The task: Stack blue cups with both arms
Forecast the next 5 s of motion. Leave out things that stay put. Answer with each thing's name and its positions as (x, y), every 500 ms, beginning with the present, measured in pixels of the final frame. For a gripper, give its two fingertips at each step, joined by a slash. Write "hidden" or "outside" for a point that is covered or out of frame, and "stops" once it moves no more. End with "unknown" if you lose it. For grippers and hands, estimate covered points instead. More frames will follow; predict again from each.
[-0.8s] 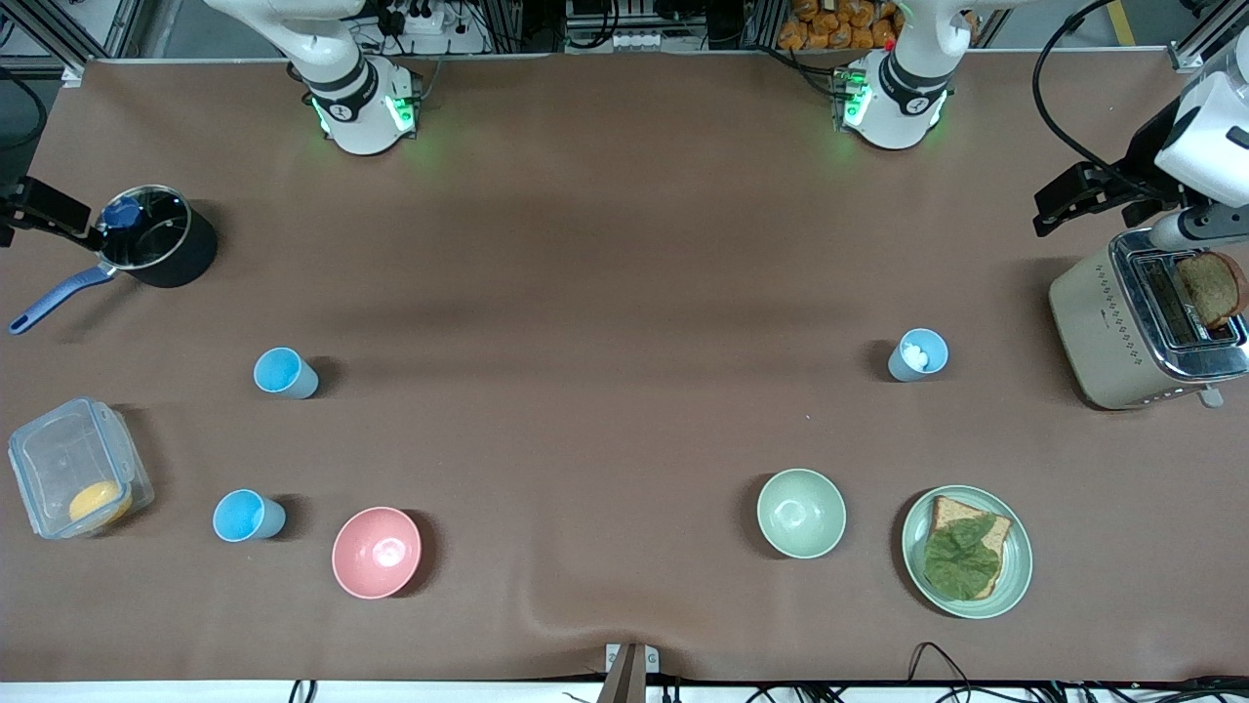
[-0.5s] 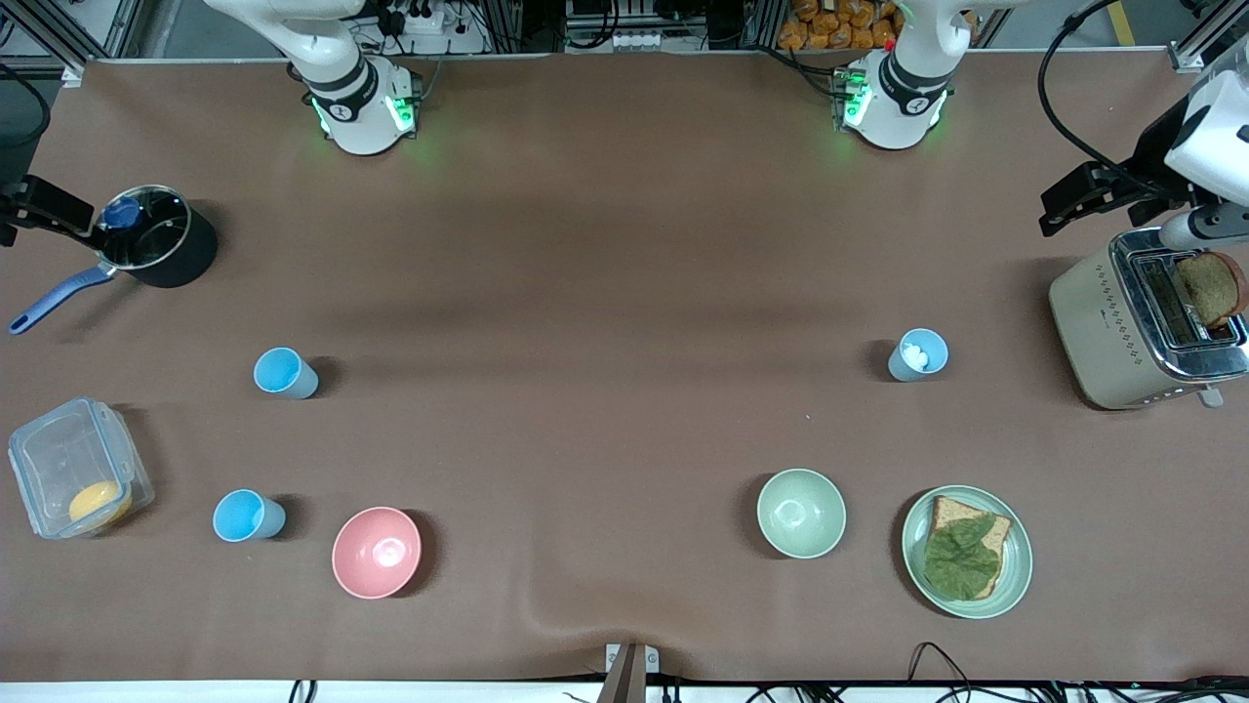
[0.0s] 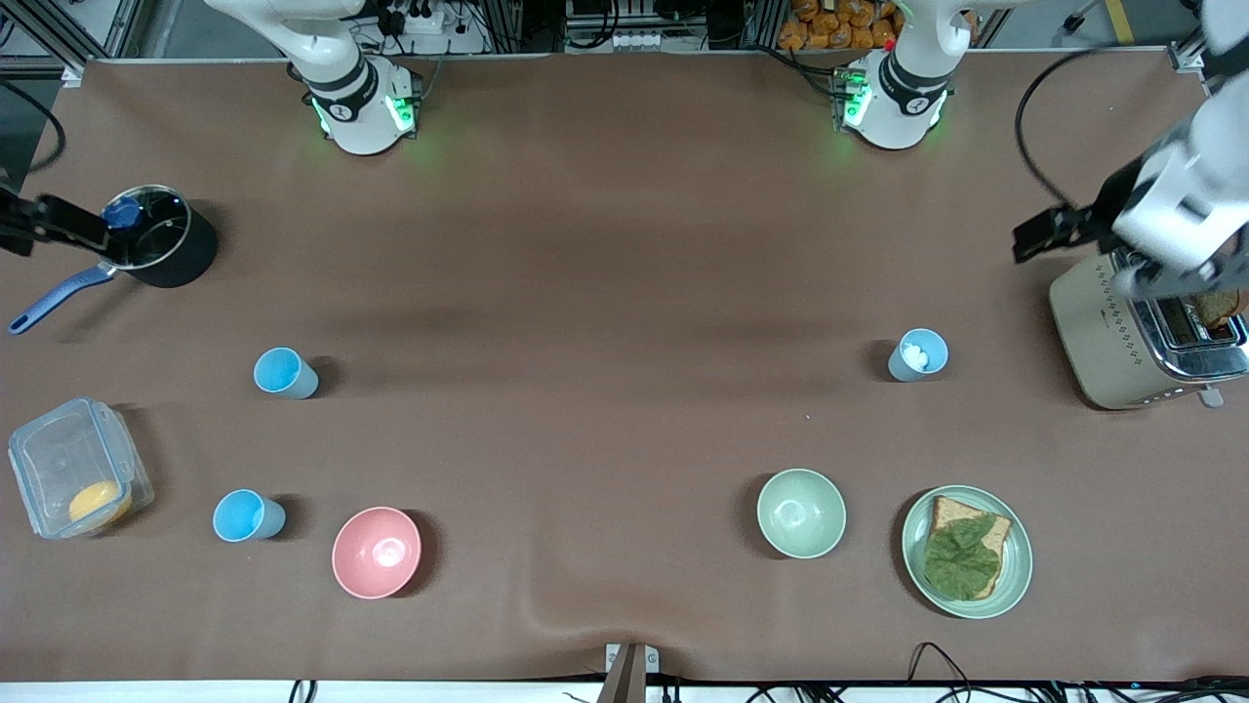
blue cup: (285, 373) (285, 373) (285, 373) (285, 373) (286, 373) (287, 371) (286, 368) (273, 362) (312, 346) (386, 327) (534, 320)
pale blue cup: (917, 355) (917, 355) (917, 355) (917, 355) (914, 355) (842, 347) (733, 333) (635, 326) (605, 326) stops
robot's left gripper: (1018, 257)/(1094, 248) (941, 340)/(1001, 334) (905, 344)/(957, 337) (908, 345)/(959, 338) (910, 351)/(941, 347) (891, 359)/(893, 359) (748, 325)/(750, 325) (621, 305)/(623, 305) (610, 319)/(628, 314) (625, 351)/(678, 332) (801, 360)/(865, 338)
robot's right gripper: (36, 249)/(116, 253) (156, 329)/(216, 333) (198, 353)/(249, 360) (218, 360)/(267, 366) (232, 361)/(280, 367) (267, 365)/(279, 367) (271, 367)/(273, 368) (261, 362)/(263, 362) (266, 335)/(268, 336) (373, 317)/(375, 319) (530, 303)/(532, 304)

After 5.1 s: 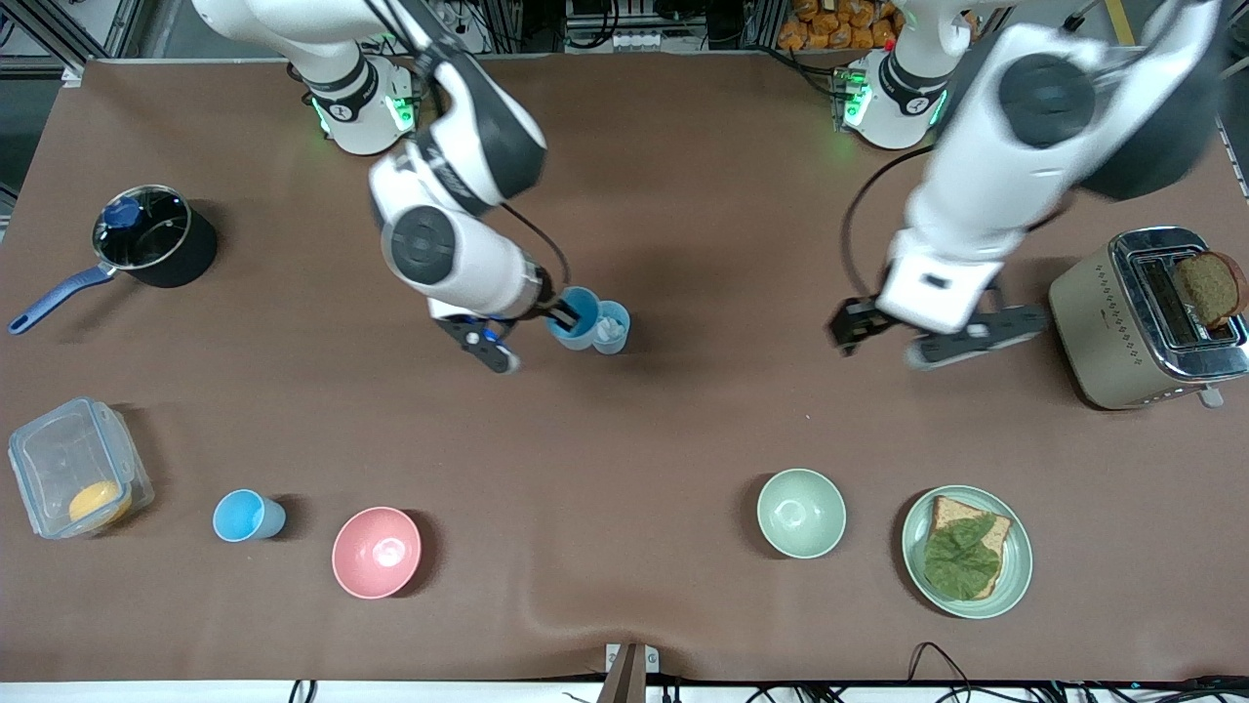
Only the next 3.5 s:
blue cup: (576, 318) (590, 320) (605, 322) stops
robot's left gripper: (848, 348)/(915, 328) (967, 289)/(1043, 275) (1011, 253)/(1091, 240) (1032, 253)/(1113, 240) (1023, 251)/(1105, 240) (1020, 254)/(1101, 243) (1018, 254)/(1098, 241) (1009, 251)/(1089, 237)
robot's right gripper: (561, 306)/(563, 308) (583, 318)/(585, 319) (591, 312)/(593, 314) (593, 308)/(595, 310) (596, 302)/(599, 305) (559, 291)/(590, 313) (372, 321)/(431, 342) (162, 333)/(232, 337)

